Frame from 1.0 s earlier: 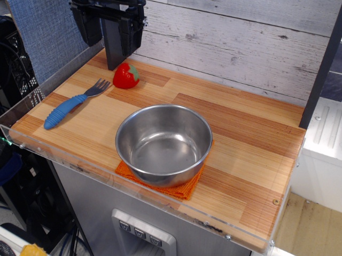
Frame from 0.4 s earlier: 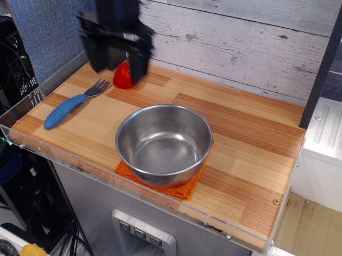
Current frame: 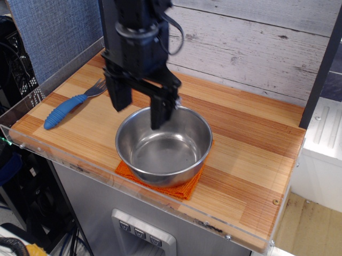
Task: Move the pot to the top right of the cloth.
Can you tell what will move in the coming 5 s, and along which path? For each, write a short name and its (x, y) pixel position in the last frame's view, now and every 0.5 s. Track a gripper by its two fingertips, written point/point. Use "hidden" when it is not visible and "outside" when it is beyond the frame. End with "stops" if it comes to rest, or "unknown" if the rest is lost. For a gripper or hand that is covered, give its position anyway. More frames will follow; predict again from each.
stainless steel pot: (164, 145) (164, 145) (164, 145) (164, 145) (164, 145) (165, 138) (173, 124) (153, 125) (127, 106) (154, 98) (202, 97)
black robot gripper: (122, 109)/(157, 127) (138, 125)/(171, 150) (148, 134)/(179, 163) (144, 132)/(174, 163) (145, 129)/(174, 161) (180, 155)/(201, 180) (191, 162)/(205, 179) (173, 154)/(182, 168) (151, 115)/(159, 124) (179, 113)/(187, 122) (227, 117)/(234, 128)

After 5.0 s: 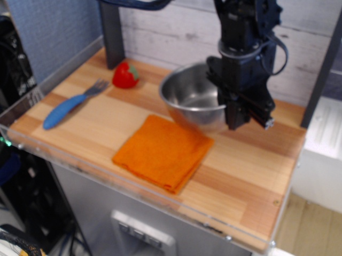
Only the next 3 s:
stainless steel pot: (202, 97) (221, 94) (232, 101) (235, 117) (239, 116) stops
black robot gripper: (227, 117)/(234, 128) (243, 115)/(249, 125) (254, 122)/(260, 133) (253, 122)/(265, 136) (244, 117)/(269, 143) (241, 117)/(274, 140) (240, 119)/(281, 139)

